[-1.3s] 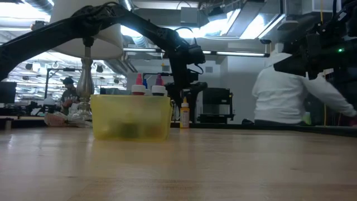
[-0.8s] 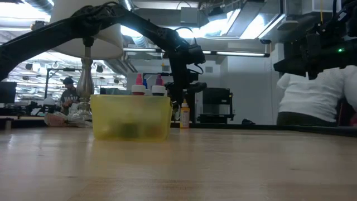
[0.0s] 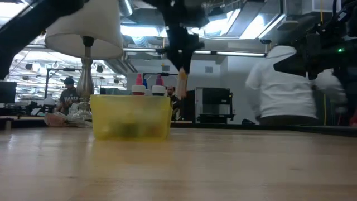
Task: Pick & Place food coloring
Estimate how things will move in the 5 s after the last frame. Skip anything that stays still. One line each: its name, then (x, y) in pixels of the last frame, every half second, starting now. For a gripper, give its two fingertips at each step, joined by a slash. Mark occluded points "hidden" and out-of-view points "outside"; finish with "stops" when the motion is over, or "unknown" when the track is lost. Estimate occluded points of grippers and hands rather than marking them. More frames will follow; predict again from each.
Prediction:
yellow food coloring bottle: (182, 84) (162, 83) (142, 82) (133, 95) (130, 108) stops
robot's left gripper: (183, 74)/(188, 74) (163, 55)/(167, 54) (142, 64)/(146, 63) (137, 82)/(139, 82) (134, 97)/(136, 97) (143, 81)/(147, 80) (146, 59)/(149, 42) (142, 33)/(139, 10) (119, 51)/(116, 30) (108, 48)/(102, 26) (103, 56)/(100, 39)

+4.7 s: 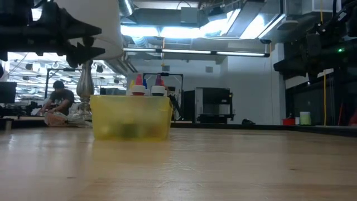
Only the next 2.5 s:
robot's left gripper: (106, 51)/(102, 32) (102, 64)/(98, 49) stops

